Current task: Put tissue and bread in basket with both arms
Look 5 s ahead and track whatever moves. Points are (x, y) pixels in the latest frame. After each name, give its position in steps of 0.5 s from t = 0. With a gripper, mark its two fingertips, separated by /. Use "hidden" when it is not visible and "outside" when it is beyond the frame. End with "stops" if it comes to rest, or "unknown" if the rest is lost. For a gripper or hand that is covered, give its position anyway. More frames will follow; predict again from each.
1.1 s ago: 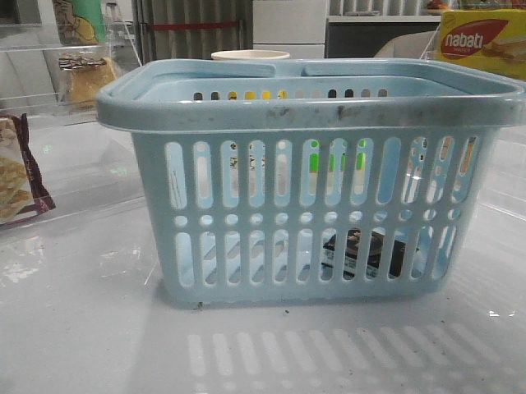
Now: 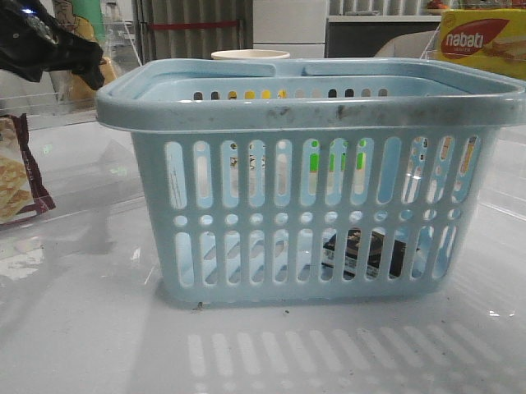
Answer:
bread in clear wrapper: (87, 80) (80, 46) (74, 12) (153, 26) (239, 68) (242, 180) (243, 210) stops
left gripper: (98, 86)/(89, 72) outside outside outside (229, 31)/(230, 26) (255, 78)/(221, 67) outside outside outside outside outside

